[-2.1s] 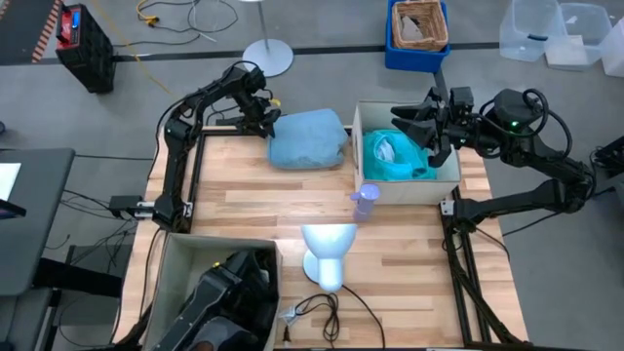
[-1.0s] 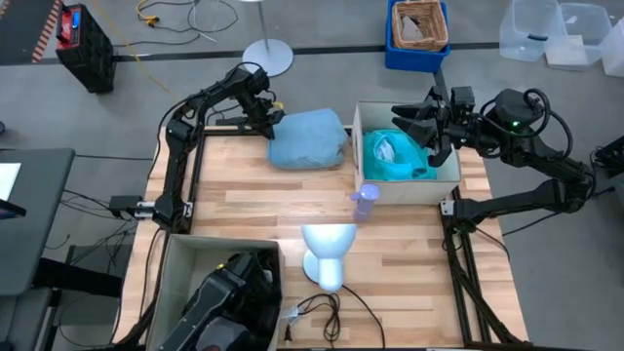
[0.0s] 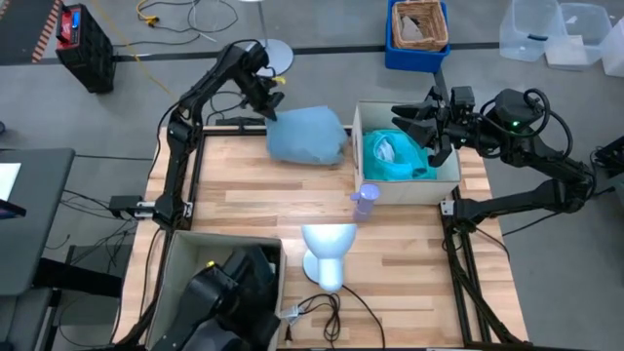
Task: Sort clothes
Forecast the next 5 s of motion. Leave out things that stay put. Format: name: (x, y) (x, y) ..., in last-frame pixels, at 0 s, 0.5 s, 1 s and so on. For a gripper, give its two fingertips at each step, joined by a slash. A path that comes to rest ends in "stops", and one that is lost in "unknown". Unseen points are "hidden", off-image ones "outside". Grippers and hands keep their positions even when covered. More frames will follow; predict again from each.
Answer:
light blue jeans: (306, 136) (308, 133) (309, 124) (305, 153) (304, 127) (314, 115) (342, 125) (355, 137) (359, 148) (362, 160) (363, 162)
robot's left gripper: (276, 122)/(276, 122) (287, 124)/(287, 124) (290, 123)/(290, 123) (298, 99)/(298, 99) (300, 70)/(300, 70) (308, 42)/(308, 42) (353, 47)/(353, 47) (380, 61)/(380, 61) (393, 91)/(394, 91) (389, 84)/(391, 88) (331, 112)/(339, 116)
robot's right gripper: (393, 119)/(392, 109) (370, 126)/(373, 117) (356, 132)/(360, 124) (368, 128)/(371, 119) (376, 129)/(378, 120) (376, 131)/(378, 120) (396, 118)/(396, 107) (400, 116)/(400, 105) (401, 115)/(401, 104) (402, 116)/(401, 105) (405, 121)/(404, 109)

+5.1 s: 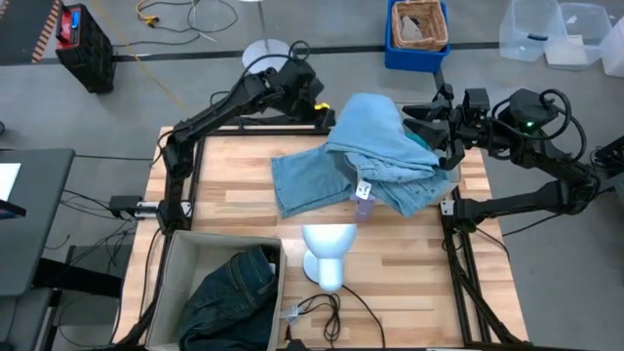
light blue jeans: (363, 162) (363, 162) (363, 162) (363, 162) (364, 157) (377, 140) (386, 130) (387, 132) (390, 146) (392, 154) (392, 154)
robot's left gripper: (327, 118)/(336, 122) (328, 139)/(338, 142) (334, 141)/(344, 144) (342, 141)/(348, 143) (351, 129)/(352, 129) (369, 73)/(369, 73) (371, 50)/(371, 51) (380, 60)/(380, 61) (400, 85)/(400, 85) (398, 104)/(399, 106) (396, 107)/(400, 115)

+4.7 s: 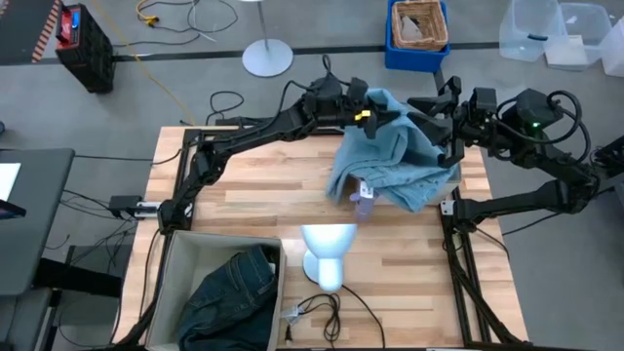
robot's left gripper: (398, 109)/(401, 113) (389, 91)/(393, 103) (337, 110)/(349, 115) (368, 123)/(378, 127) (394, 127)/(399, 131) (376, 104)/(381, 111) (383, 120)/(392, 133) (363, 108)/(373, 123) (351, 124)/(361, 139) (370, 126)/(378, 136) (402, 132)/(403, 136)

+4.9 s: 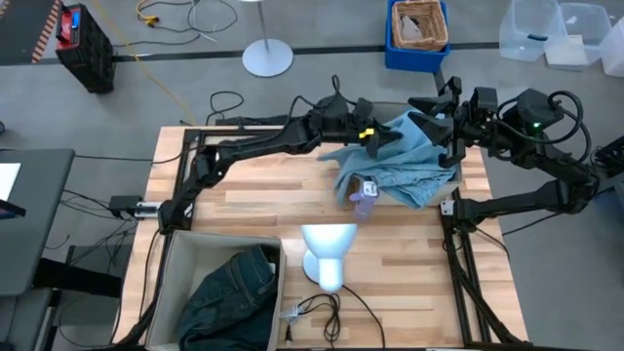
robot's left gripper: (402, 132)/(403, 134) (397, 117)/(404, 126) (374, 105)/(382, 118) (365, 100)/(372, 114) (330, 83)/(336, 98) (306, 110)/(311, 122) (317, 155)/(317, 156) (308, 164)/(308, 164) stops
robot's right gripper: (409, 114)/(409, 100) (408, 115)/(408, 102) (401, 120)/(402, 108) (380, 143)/(382, 132) (362, 167)/(363, 159) (366, 155)/(368, 149) (364, 154)/(366, 148) (362, 153)/(364, 147) (392, 137)/(393, 137) (399, 126)/(400, 125) (383, 157)/(386, 138)

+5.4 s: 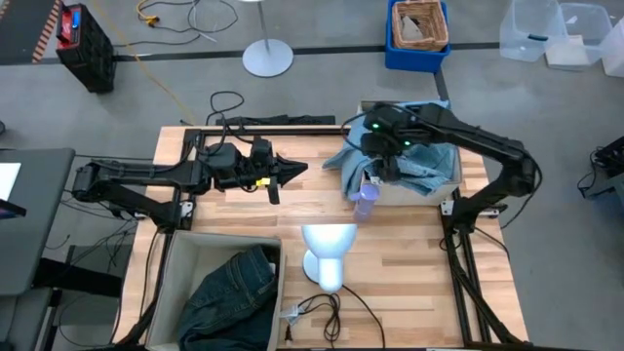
light blue jeans: (396, 150) (396, 149) (393, 150) (402, 136) (411, 137) (405, 146) stops
purple bottle: (366, 203) (366, 203) (368, 203) (386, 224) (413, 277) (424, 303) stops
robot's left gripper: (308, 166)/(308, 166) (308, 166)/(308, 166) (308, 166)/(308, 166) (308, 165)/(308, 165) (308, 165)/(308, 165) (308, 165)/(308, 165) (308, 165)/(308, 165) (308, 165)/(308, 165) (304, 155)/(304, 155) (285, 149)/(285, 149) (276, 170)/(276, 170)
robot's right gripper: (373, 165)/(372, 147) (369, 162)/(369, 148) (380, 146)/(380, 145) (417, 111)/(417, 111) (444, 112)/(444, 112) (416, 122)/(416, 122) (388, 136)/(399, 125) (420, 136)/(428, 127) (424, 163)/(424, 163) (433, 194)/(433, 194) (417, 208)/(417, 208)

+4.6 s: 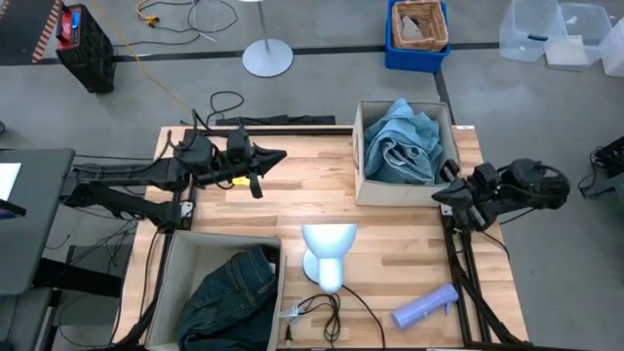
robot's left gripper: (286, 152)/(286, 152) (269, 175)/(269, 175) (252, 188)/(252, 188) (254, 196)/(254, 196) (253, 201)/(254, 201) (252, 206)/(252, 207) (252, 206)/(252, 207) (252, 206)/(252, 206) (250, 200)/(250, 201) stops
robot's right gripper: (434, 197)/(434, 197) (412, 210)/(412, 210) (398, 217)/(398, 217) (396, 223)/(396, 223) (394, 226)/(393, 224) stops

